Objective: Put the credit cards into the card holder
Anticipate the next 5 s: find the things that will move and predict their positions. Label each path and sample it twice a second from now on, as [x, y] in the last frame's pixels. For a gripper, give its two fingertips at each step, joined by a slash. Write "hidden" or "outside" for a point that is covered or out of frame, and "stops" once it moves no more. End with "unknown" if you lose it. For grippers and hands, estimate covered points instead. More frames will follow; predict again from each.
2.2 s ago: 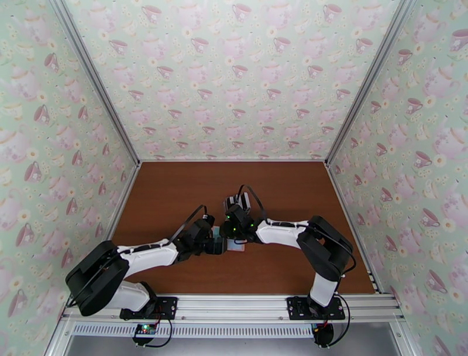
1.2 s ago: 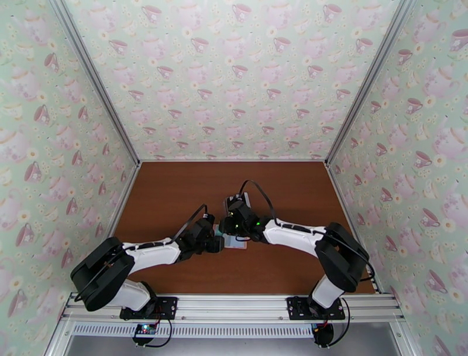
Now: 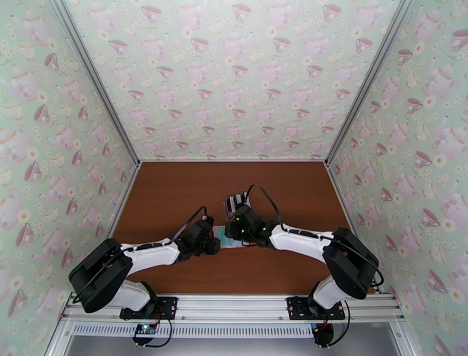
right gripper: [225, 229]/[226, 237] [228, 226]/[229, 234] [224, 225]/[224, 233] [218, 226]/[219, 234] [216, 226]/[216, 234] [215, 225]/[216, 233] [215, 223]/[216, 231] [216, 221]/[216, 229] stops

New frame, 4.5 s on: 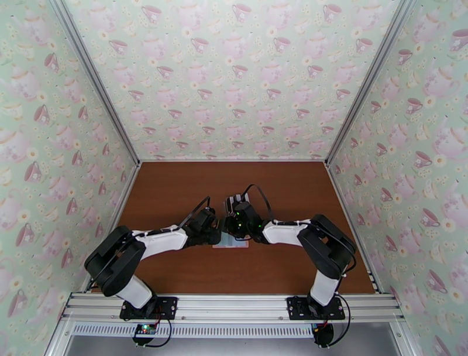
left gripper: [221, 233]/[219, 241] [220, 233]/[218, 242] [218, 232]/[217, 242] [219, 219]/[218, 229] [225, 198]/[225, 209] [229, 195]/[228, 206] [229, 197]/[229, 208] stops
right gripper: [220, 222]/[221, 231] [219, 222]/[220, 230] [217, 222]/[218, 230] [223, 209]/[222, 219] [241, 197]/[240, 208] [248, 193]/[248, 204] [247, 191]/[247, 201] [244, 193]/[244, 201] [242, 195]/[244, 203] stops

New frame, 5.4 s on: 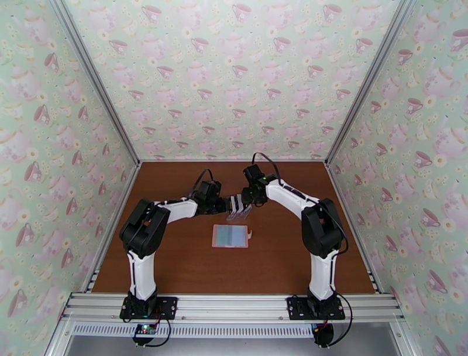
black credit card: [245, 201] [246, 199] [245, 197] [243, 194] [241, 193] [242, 193] [243, 204] [241, 217] [236, 229] [233, 231] [231, 231]
left gripper: [230, 201]/[230, 210] [230, 201]/[230, 210] [230, 201]/[230, 210] [230, 201]/[230, 210] [229, 201]/[229, 210] [229, 201]/[229, 210] [226, 203]/[226, 213] [222, 213]/[221, 224] [219, 227]/[218, 237] [221, 230]/[219, 240] [220, 231]/[218, 241]
right gripper: [243, 196]/[244, 202] [244, 195]/[246, 199] [243, 193]/[245, 197] [242, 191]/[243, 195] [240, 189]/[241, 193] [241, 189]/[242, 193] [243, 200]/[244, 204] [242, 214]/[243, 217] [238, 226]/[238, 229] [236, 229]/[236, 232] [233, 229]/[234, 232]

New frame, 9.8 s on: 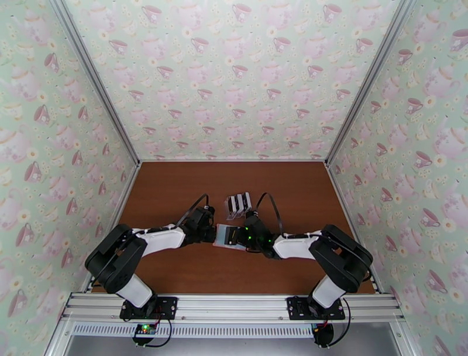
right gripper: [233, 234]/[233, 237] [230, 234]/[230, 239] [228, 232]/[229, 238] [226, 231]/[227, 238] [227, 228]/[227, 236] [230, 225]/[231, 234] [239, 223]/[239, 234] [252, 226]/[251, 237] [253, 228]/[252, 238] [251, 229]/[250, 239] [247, 229]/[246, 237]

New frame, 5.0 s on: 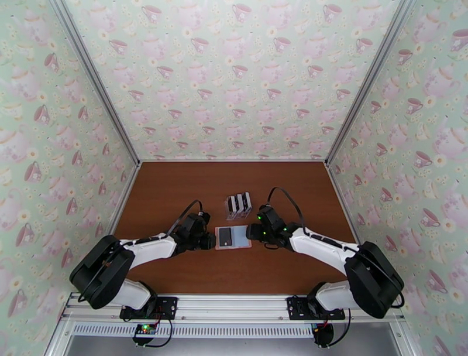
right gripper: [247, 229]/[246, 237] [247, 230]/[247, 236] [248, 231]/[248, 236] [245, 229]/[245, 234] [238, 227]/[238, 232] [232, 226]/[232, 231] [226, 228]/[226, 232] [221, 230]/[221, 234] [220, 232]/[220, 236] stops

